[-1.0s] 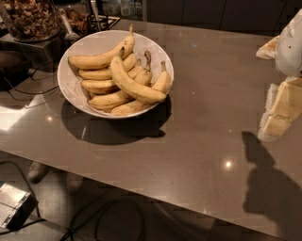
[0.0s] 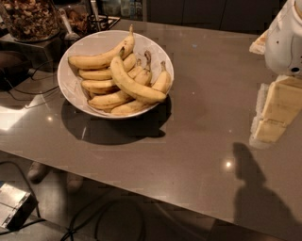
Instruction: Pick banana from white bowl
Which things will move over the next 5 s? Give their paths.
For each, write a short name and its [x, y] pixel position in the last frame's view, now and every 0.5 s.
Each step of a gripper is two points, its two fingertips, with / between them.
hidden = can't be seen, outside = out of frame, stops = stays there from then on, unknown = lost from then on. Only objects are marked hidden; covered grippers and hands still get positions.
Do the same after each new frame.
robot gripper: [259, 144]/[252, 49] [239, 148]/[227, 44] [223, 150]/[208, 40] [223, 150]/[207, 40] [212, 145]/[199, 38] [188, 136]/[179, 33] [164, 126]/[159, 28] [144, 117]/[147, 27] [123, 104]/[139, 27] [116, 100]/[143, 34] [118, 97]/[150, 50]

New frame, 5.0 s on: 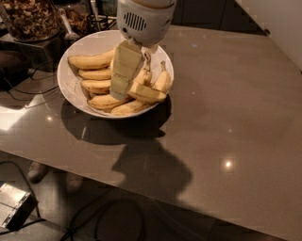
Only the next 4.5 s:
yellow banana: [133, 83] [133, 83] [133, 83] [133, 82] [134, 80] [134, 79] [135, 74] [136, 66] [136, 53] [137, 52]
robot gripper: [118, 97]/[150, 50] [118, 97]/[146, 61] [115, 98]/[143, 65] [119, 99]/[145, 70] [123, 100]/[147, 75] [130, 93]/[145, 77] [131, 87]/[145, 70] [135, 77]/[145, 58] [141, 65]/[147, 42] [150, 64]/[149, 41]

